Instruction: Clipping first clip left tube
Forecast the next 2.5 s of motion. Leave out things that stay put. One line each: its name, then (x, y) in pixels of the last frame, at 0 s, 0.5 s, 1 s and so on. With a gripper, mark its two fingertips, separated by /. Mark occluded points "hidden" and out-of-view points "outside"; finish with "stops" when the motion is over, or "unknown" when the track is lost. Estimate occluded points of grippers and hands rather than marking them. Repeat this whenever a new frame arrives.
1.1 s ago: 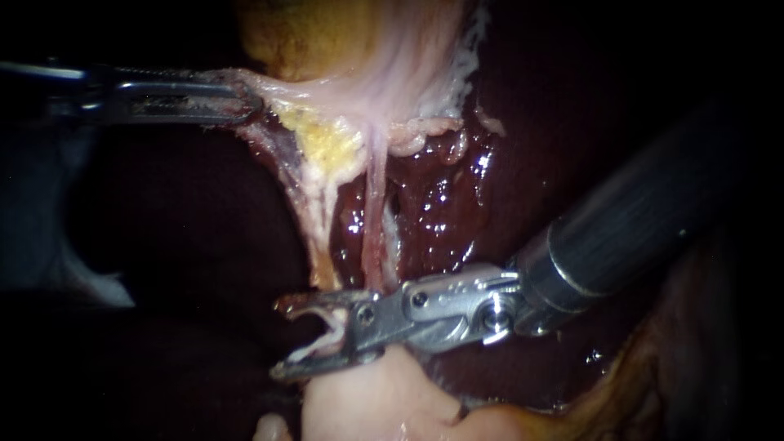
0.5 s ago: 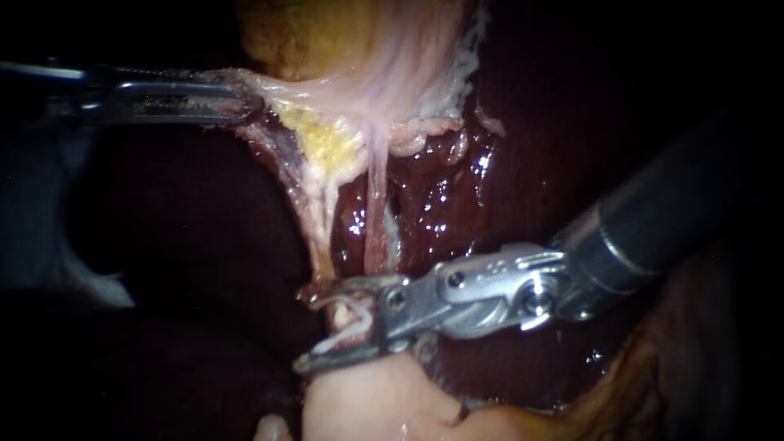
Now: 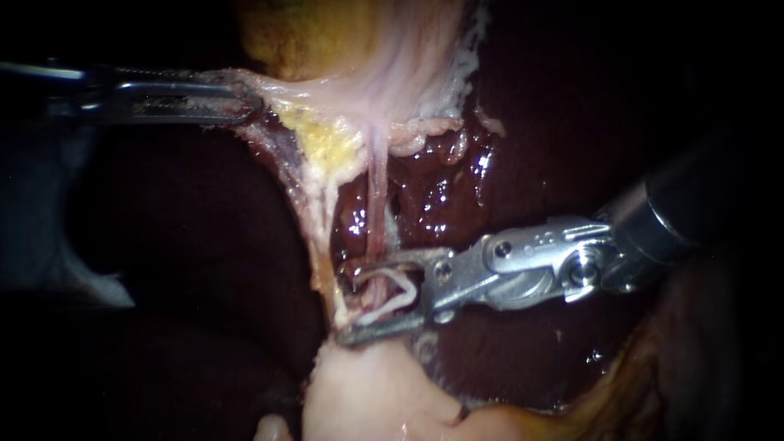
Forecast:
white surgical clip: (385, 293) (374, 294) (352, 305) (331, 318) (315, 333) (302, 351)
pale yellowish tube (cystic duct): (321, 245) (319, 245) (317, 246) (314, 247) (308, 253) (299, 265)
right gripper: (345, 268)/(338, 337) (333, 267)/(328, 336) (309, 279)/(306, 347) (287, 293)/(285, 359) (272, 310)/(271, 375) (259, 326)/(254, 394)

